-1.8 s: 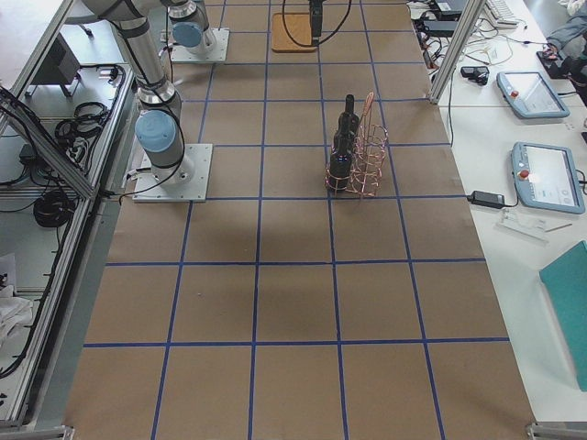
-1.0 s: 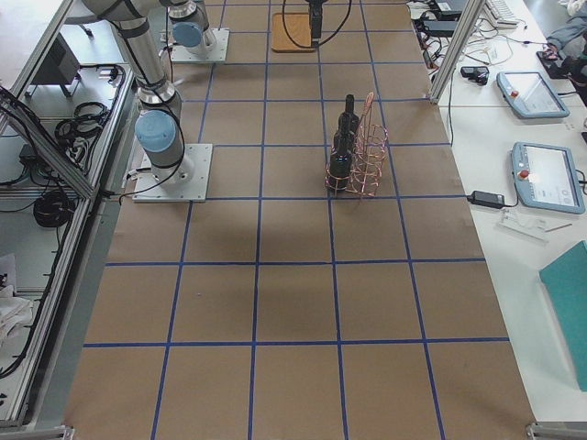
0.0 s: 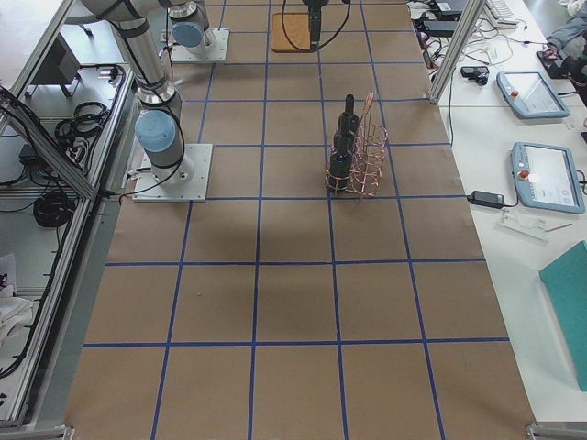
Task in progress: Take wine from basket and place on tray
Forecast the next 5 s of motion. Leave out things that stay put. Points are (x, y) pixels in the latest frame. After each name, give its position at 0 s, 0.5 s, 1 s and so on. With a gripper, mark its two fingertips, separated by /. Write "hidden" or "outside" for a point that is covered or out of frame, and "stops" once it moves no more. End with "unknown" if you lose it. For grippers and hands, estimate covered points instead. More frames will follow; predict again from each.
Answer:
dark wine bottle: (344, 146) (344, 146) (344, 146) (344, 146) (344, 146) (344, 146) (344, 146) (344, 146) (344, 146) (344, 146) (337, 128)
robot's right gripper: (313, 35)/(314, 51) (313, 35)/(313, 52) (323, 51)/(323, 69) (345, 94)/(344, 112) (350, 113)/(349, 127) (350, 123)/(349, 131) (350, 125)/(349, 132) (351, 124)/(351, 131) (349, 122)/(349, 134) (345, 125)/(345, 136) (346, 126)/(346, 133)

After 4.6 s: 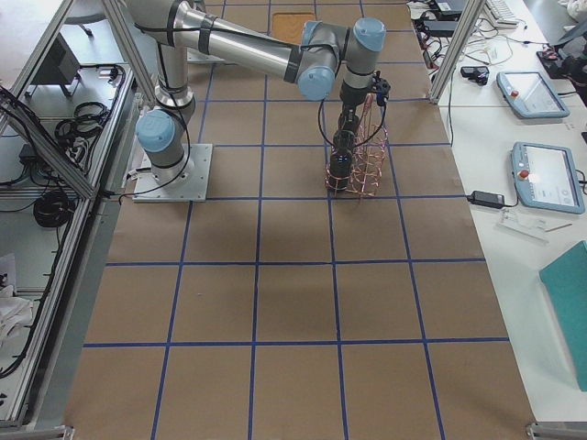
dark wine bottle: (344, 146) (335, 124) (327, 102) (314, 78) (297, 55) (297, 57) (297, 59) (296, 61) stops
robot's right gripper: (345, 126)/(345, 136) (347, 124)/(347, 131) (340, 87)/(341, 94) (312, 45)/(311, 51) (297, 28)/(295, 33) (297, 31)/(294, 36) (297, 39)/(295, 43) (295, 40)/(293, 45) (296, 36)/(291, 44) (310, 33)/(305, 45) (315, 52)/(315, 66)

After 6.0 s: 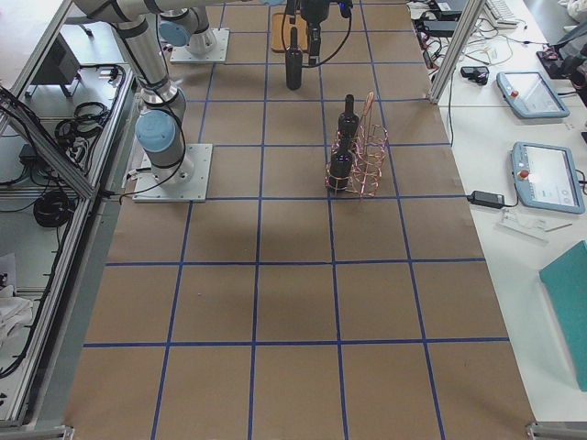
dark wine bottle: (293, 64) (293, 64) (293, 64) (293, 64) (293, 64) (293, 64) hidden hidden hidden hidden (299, 10)
robot's left gripper: (299, 13)/(294, 25) (300, 29)/(295, 41) (298, 35)/(293, 47) (298, 36)/(293, 47) (297, 41)/(295, 45) (298, 40)/(296, 45) (302, 32)/(301, 37) (314, 1)/(313, 5) outside outside outside

